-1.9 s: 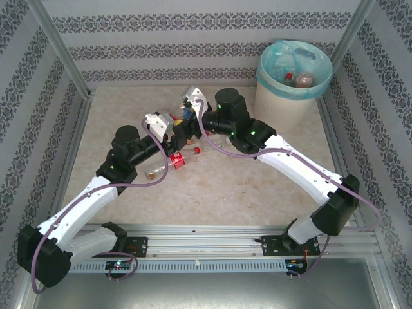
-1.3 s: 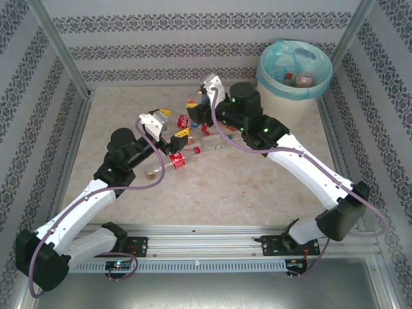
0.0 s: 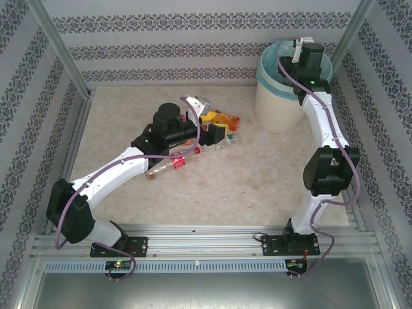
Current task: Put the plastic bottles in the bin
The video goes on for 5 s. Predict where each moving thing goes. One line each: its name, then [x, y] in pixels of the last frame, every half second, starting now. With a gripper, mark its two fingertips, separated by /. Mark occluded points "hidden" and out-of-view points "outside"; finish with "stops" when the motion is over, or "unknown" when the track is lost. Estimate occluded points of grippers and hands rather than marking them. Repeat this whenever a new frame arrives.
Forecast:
robot's left gripper: [216, 115]/[228, 127] [214, 119]/[226, 131] [213, 122]/[225, 133] [212, 122]/[225, 133] [212, 122]/[225, 133] [213, 123]/[225, 134] [213, 123]/[225, 134] [213, 123]/[225, 134] [213, 123]/[225, 134] [212, 124]/[225, 135] [178, 133]/[196, 143]
robot's right gripper: [284, 61]/[298, 62] [288, 61]/[301, 62] [283, 53]/[296, 53] [274, 65]/[287, 65] [285, 51]/[299, 51] [303, 51]/[318, 51] [297, 66]/[311, 67] [296, 72]/[312, 73] [294, 54]/[315, 56] [287, 49]/[304, 50] [245, 51]/[266, 47]

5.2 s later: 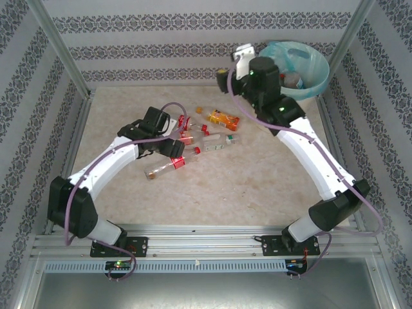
cola bottle with red label: [172, 164] [171, 164] [170, 165] [172, 161] [175, 143] [179, 122] [188, 114] [198, 105] [222, 81] [281, 61] hidden
cola bottle with pale red label: [181, 139] [181, 139] [179, 134] [178, 130] stops
robot's left gripper: [161, 142]/[180, 149] [157, 161]/[173, 168] [159, 170]/[171, 175] [163, 167]/[174, 172] [171, 146]/[180, 152] [172, 135]/[180, 142] [174, 134]/[182, 141] [170, 131]/[185, 144] [165, 127]/[184, 141] [170, 122]/[188, 135] [171, 122]/[188, 135]
robot's right gripper: [223, 71]/[242, 65] [214, 92]/[233, 85] [214, 91]/[233, 84] [213, 92]/[232, 86] [207, 94]/[226, 88] [198, 97]/[212, 94] [187, 97]/[197, 96] [189, 95]/[193, 94] [234, 51]/[243, 49] [290, 17]/[300, 16] [285, 38]/[293, 38]

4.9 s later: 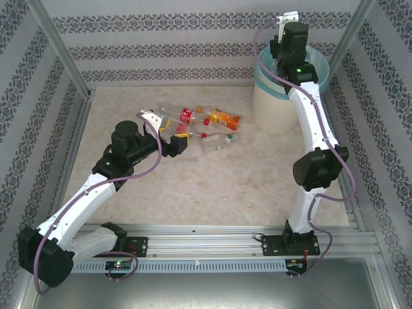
robot's right gripper: [284, 36]/[293, 35] [292, 39]/[299, 39] [299, 22]/[307, 20] [288, 29]/[296, 27] [295, 47]/[302, 46] [297, 49]/[304, 49] [299, 49]/[307, 50] [290, 49]/[297, 48] [289, 41]/[296, 39] [284, 50]/[292, 48] [277, 47]/[296, 45]

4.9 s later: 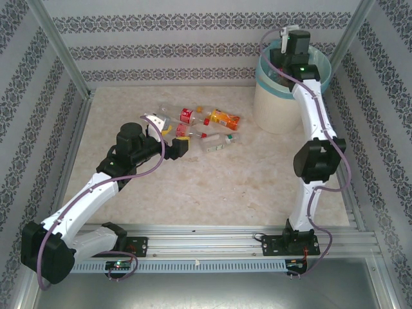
clear bottle with green cap: [216, 142] [216, 142] [216, 142] [216, 142] [217, 141] [218, 140] [218, 135] [213, 121] [206, 118] [205, 117] [209, 114]
cola bottle with pale red label: [178, 129] [178, 129] [178, 129] [178, 129] [178, 130] [176, 136] [176, 149] [175, 147] hidden [174, 145] [174, 145]
robot's left gripper: [172, 128]/[189, 139] [172, 128]/[189, 139] [175, 124]/[192, 131] [207, 133]/[220, 144] [208, 138]/[220, 149] [205, 147]/[215, 155] [207, 143]/[215, 150] [200, 130]/[209, 139] [196, 126]/[206, 135] [197, 122]/[206, 132] [193, 118]/[209, 132]
robot's right gripper: [277, 53]/[296, 50] [283, 42]/[297, 43] [255, 48]/[270, 46] [265, 94]/[281, 93] [274, 110]/[290, 110] [265, 112]/[280, 112] [260, 111]/[275, 110] [240, 97]/[255, 97] [222, 88]/[235, 88] [208, 92]/[219, 91] [211, 93]/[218, 93]

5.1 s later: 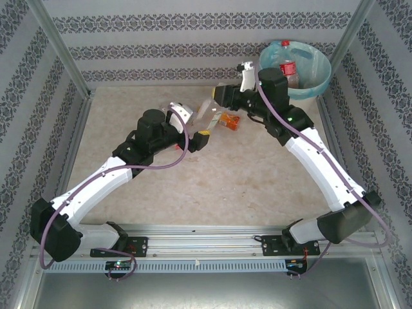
clear bottle with green cap: [210, 113] hidden hidden [280, 75] [282, 77] [284, 79] [285, 79] hidden hidden [286, 80] [286, 80]
robot's left gripper: [191, 116]/[209, 132] [185, 111]/[205, 128] [184, 112]/[204, 128] [182, 113]/[203, 129] [182, 114]/[203, 130] [182, 115]/[202, 131] [178, 114]/[200, 128] [166, 119]/[187, 128] [157, 136]/[176, 141] [159, 145]/[176, 150] [162, 154]/[175, 158]
robot's right gripper: [215, 89]/[223, 88] [280, 26]/[293, 25] [271, 47]/[281, 44] [281, 51]/[291, 49] [273, 55]/[289, 53] [274, 50]/[287, 49] [270, 50]/[282, 50] [251, 47]/[266, 45] [227, 83]/[241, 80] [225, 88]/[239, 85] [225, 89]/[238, 87]

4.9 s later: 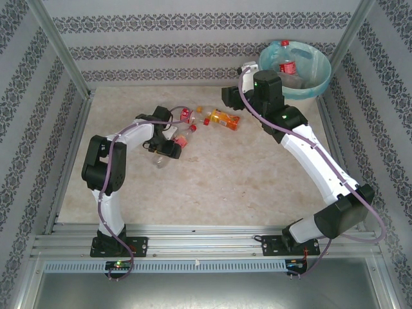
cola bottle with pale red label: [174, 146] [173, 146] [175, 133] [177, 122] [179, 120] [182, 119] [238, 85] [286, 61] hidden hidden [309, 57]
robot's left gripper: [162, 152]/[176, 157] [164, 155]/[174, 158] [164, 143]/[174, 147] [170, 138]/[178, 143] [172, 135]/[180, 142] [169, 131]/[183, 143] [165, 124]/[182, 138] stops
robot's right gripper: [225, 89]/[238, 87] [225, 89]/[238, 87] [217, 90]/[230, 88] [191, 95]/[201, 92] [179, 95]/[188, 93] [182, 93]/[187, 92] [244, 42]/[253, 39] [283, 23]/[292, 21] [287, 42]/[295, 40] [299, 44]/[308, 43] [301, 41]/[309, 40]

